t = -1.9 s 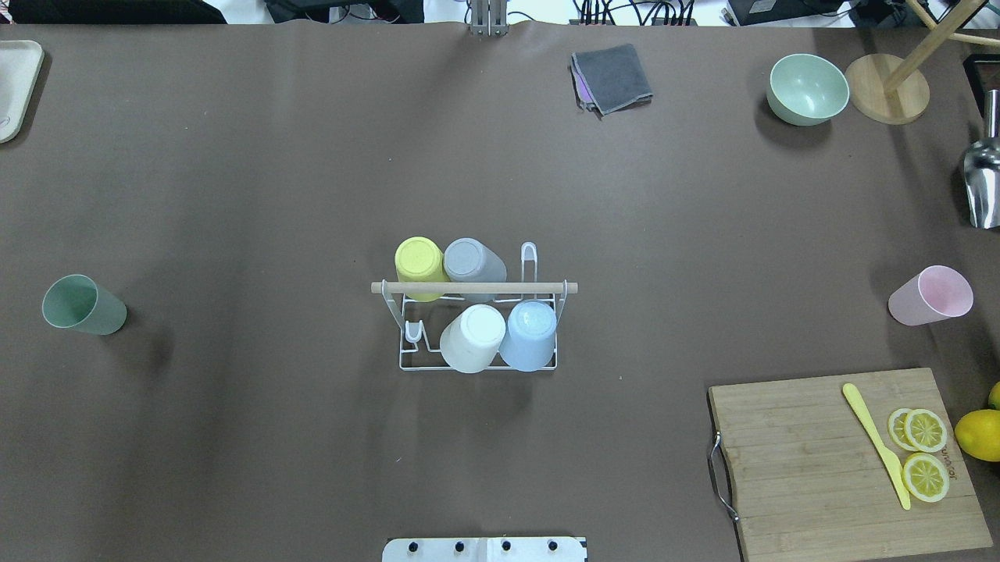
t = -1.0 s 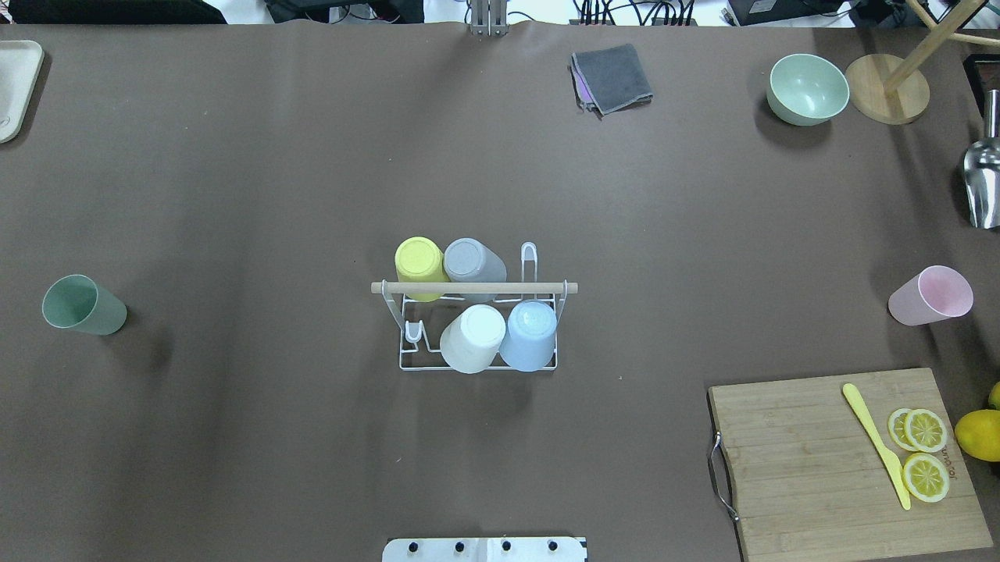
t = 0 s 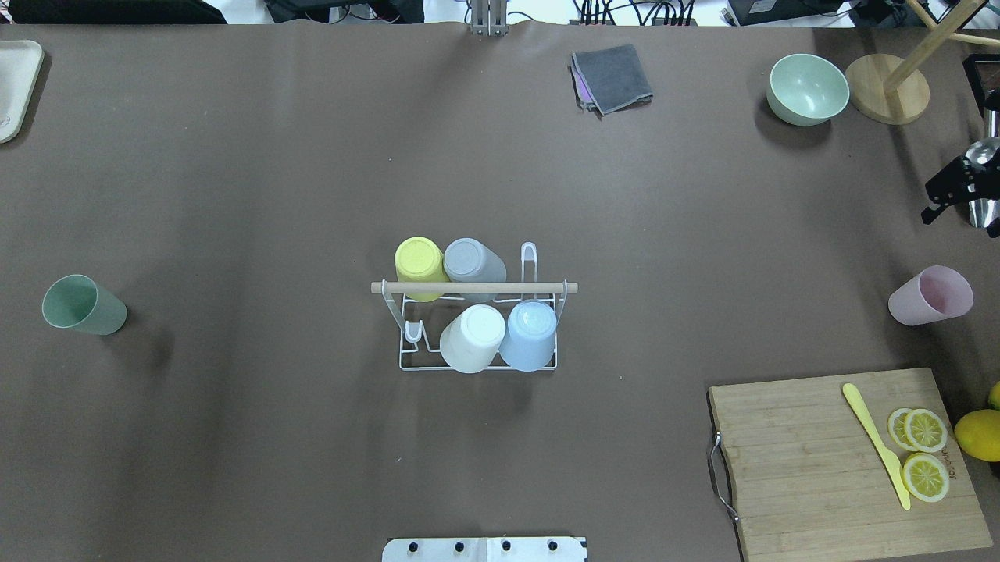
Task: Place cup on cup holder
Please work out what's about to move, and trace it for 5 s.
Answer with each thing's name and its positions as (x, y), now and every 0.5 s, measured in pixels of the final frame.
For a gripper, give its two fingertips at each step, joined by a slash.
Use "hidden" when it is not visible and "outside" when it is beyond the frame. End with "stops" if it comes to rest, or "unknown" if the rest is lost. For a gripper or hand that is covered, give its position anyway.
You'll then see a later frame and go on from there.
robot's left gripper: outside outside outside outside outside/(47, 191) (11, 203)/(77, 214) (36, 240)/(99, 248) (52, 263)/(113, 267) (64, 280)/(121, 281) (63, 286)/(118, 287) (72, 289)/(128, 290)
robot's right gripper: (927, 220)/(988, 231) (890, 241)/(947, 244) (887, 253)/(942, 252) (891, 246)/(946, 246) (896, 246)/(951, 246) (894, 247)/(950, 248) (890, 253)/(948, 254) (889, 267)/(947, 267) (890, 277)/(947, 277) (898, 293)/(953, 291) (896, 302)/(951, 300)

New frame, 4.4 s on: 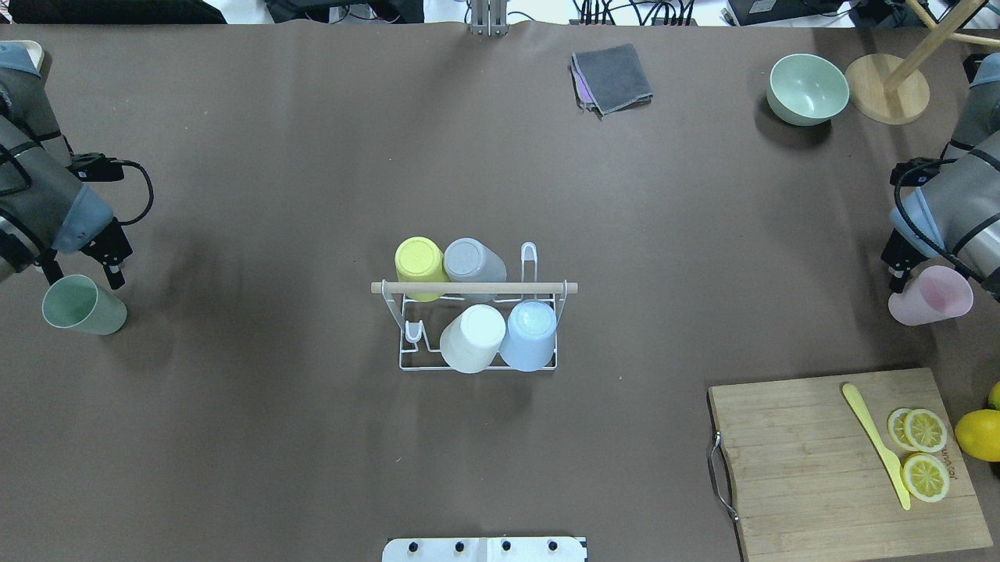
pink cup: (931, 295) (932, 296) (933, 298) (935, 296) (939, 291) (943, 287) (953, 267) (950, 249) (922, 235) (895, 226) (872, 217)
green cup: (84, 304) (84, 304) (84, 304) (85, 305) (85, 307) (86, 309) (73, 305) (44, 278) (12, 237) hidden hidden
robot's left gripper: (62, 286)/(117, 287) (71, 289)/(126, 289) (80, 293)/(136, 294) (74, 302)/(127, 304) (74, 314)/(127, 316) (77, 321)/(124, 323) (71, 325)/(111, 327) (39, 298)/(81, 302) (9, 248)/(49, 262) outside/(11, 217) outside/(8, 189)
robot's right gripper: (896, 290)/(952, 289) (897, 301)/(951, 299) (896, 304)/(950, 302) (898, 308)/(947, 306) (900, 313)/(942, 311) (906, 300)/(947, 299) (915, 277)/(955, 276) (918, 255)/(954, 257) (885, 239)/(915, 244) (857, 223)/(882, 231) (842, 221)/(863, 227)

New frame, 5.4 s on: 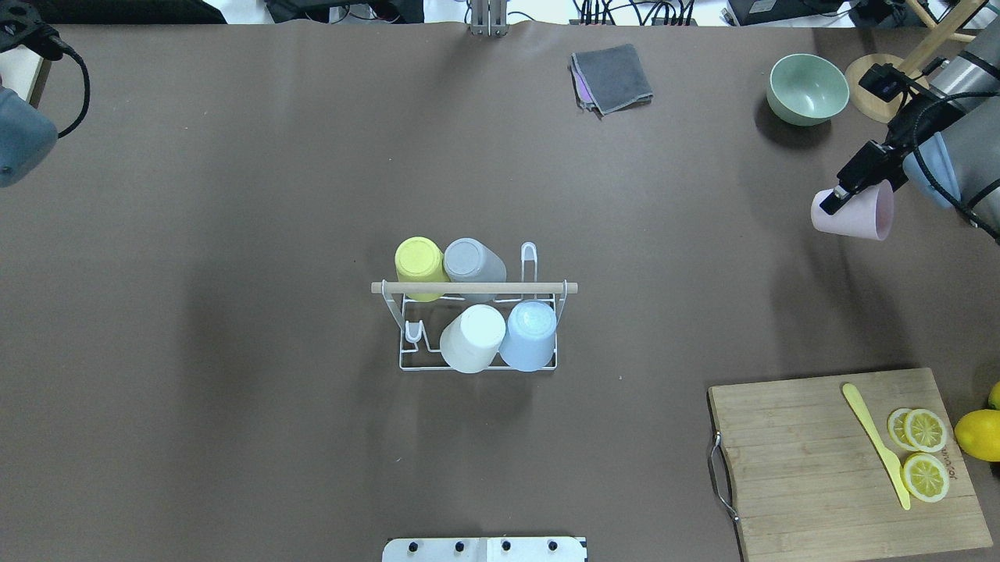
pink cup: (855, 209) (831, 204) (794, 181) (763, 154) (734, 141) (693, 131) (658, 143) (627, 161) (595, 179) (563, 196) (543, 213)
robot's left gripper: outside/(10, 172) outside/(19, 169) outside/(18, 170) outside/(14, 173) outside outside outside stops
robot's right gripper: (823, 211)/(841, 214) (802, 202)/(816, 205) (766, 174)/(771, 188) (744, 139)/(733, 157) (720, 131)/(700, 144) (679, 121)/(651, 126) (658, 135)/(627, 118) (626, 176)/(597, 145) (593, 198)/(565, 161) (561, 210)/(532, 173) (536, 237)/(507, 199)

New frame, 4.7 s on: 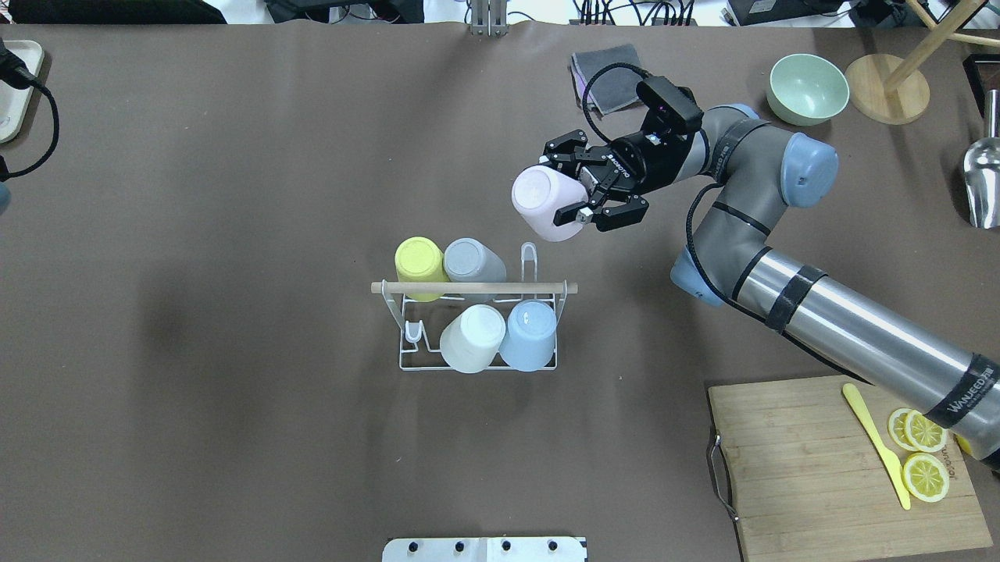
pink cup: (550, 203) (538, 219) (526, 236) (521, 254) (530, 269) stops
green cup: hidden hidden hidden hidden hidden hidden (70, 122) (132, 121) (234, 139) (322, 189) (345, 254)
robot's left gripper: outside outside outside outside outside outside/(3, 175) (23, 113)/(64, 146) (137, 95)/(175, 121) (237, 112)/(273, 142) (331, 165)/(369, 196) (339, 224)/(383, 260)
robot's right gripper: (552, 221)/(523, 183) (529, 246)/(500, 208) (520, 263)/(491, 226) (522, 268)/(493, 232) (547, 249)/(510, 201) (581, 219)/(543, 174) (668, 225)/(623, 194) (730, 211)/(687, 210) (797, 195)/(772, 222) (809, 226)/(817, 252) (842, 282)/(867, 298)

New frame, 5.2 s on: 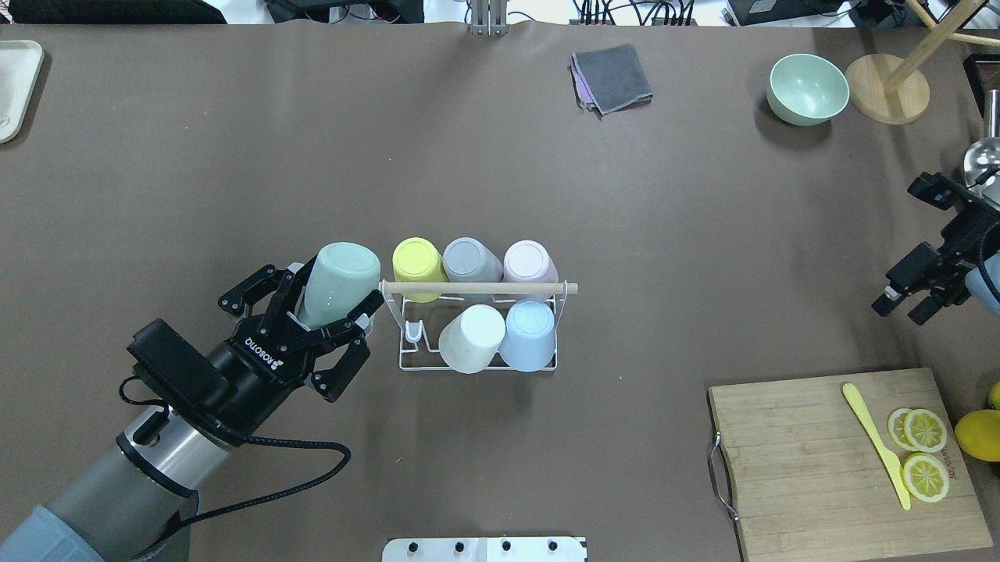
green cup: (339, 289) (354, 291) (378, 292) (400, 293) (410, 295) (411, 298) (410, 302) (411, 316) (414, 337) stops
robot's left gripper: (335, 254)/(380, 290) (345, 259)/(392, 292) (369, 262)/(415, 294) (392, 262)/(437, 292) (400, 265)/(443, 295) (401, 268)/(444, 297) (400, 273)/(443, 303) (396, 275)/(441, 307) (377, 253)/(439, 295) (345, 71)/(413, 134) (266, 30)/(313, 91)
robot's right gripper: (875, 312)/(908, 319) (947, 328)/(989, 315) outside outside outside outside outside outside outside stops

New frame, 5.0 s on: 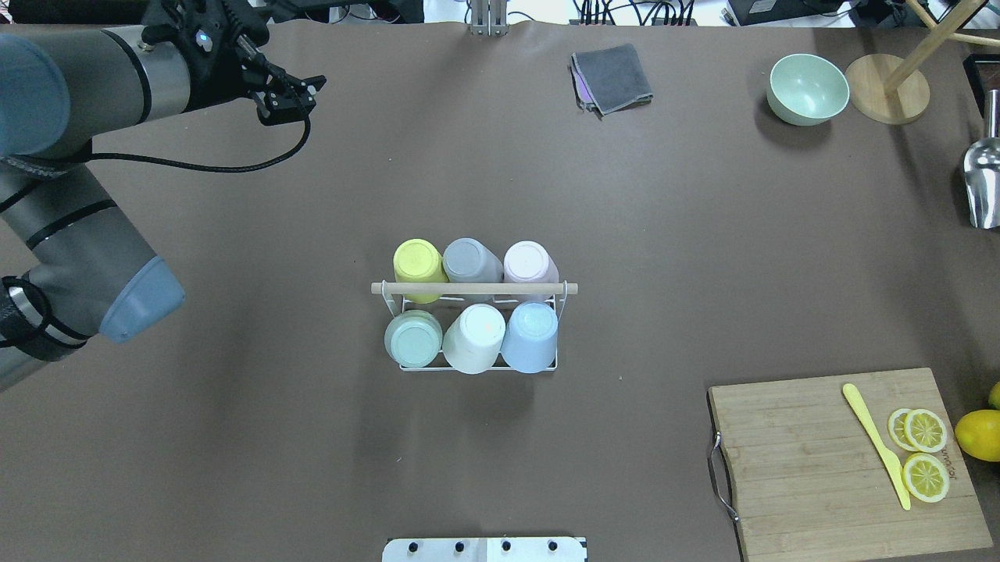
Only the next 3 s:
robot's left gripper: (271, 23)/(319, 85) (128, 150)/(167, 193) (30, 199)/(79, 231) outside outside outside outside

